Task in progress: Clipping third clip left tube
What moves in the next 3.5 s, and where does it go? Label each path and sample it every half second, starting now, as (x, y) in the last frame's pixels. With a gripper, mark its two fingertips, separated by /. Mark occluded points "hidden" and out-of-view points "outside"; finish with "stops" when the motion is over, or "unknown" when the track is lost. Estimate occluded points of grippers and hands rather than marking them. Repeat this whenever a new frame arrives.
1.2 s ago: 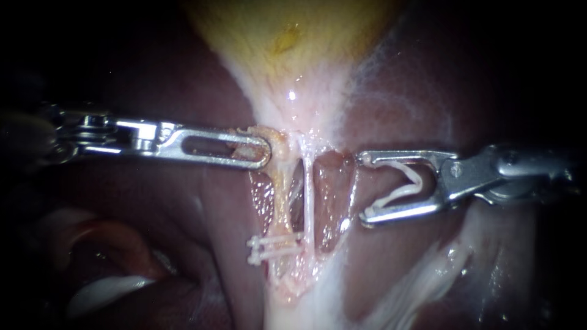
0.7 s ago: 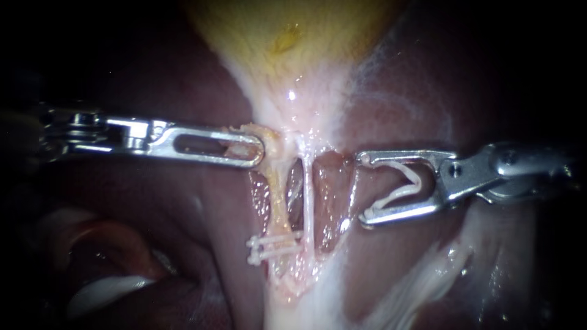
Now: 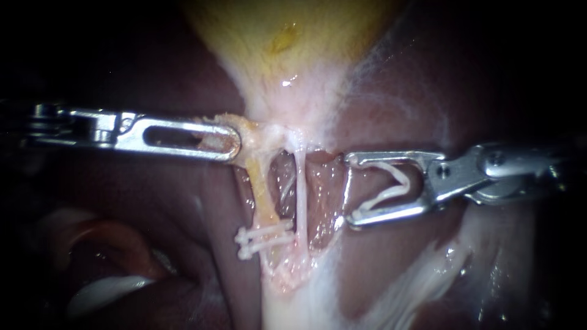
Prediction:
white surgical clip: (382, 188) (338, 199) (304, 200) (284, 205) (270, 201) (261, 194) (254, 193) (253, 188)
right gripper: (347, 159)/(349, 222) (304, 174)/(307, 233) (273, 179)/(274, 232) (259, 183)/(254, 236) (242, 181)/(238, 232) (227, 176)/(228, 221) (220, 175)/(221, 218) (219, 179)/(220, 201)

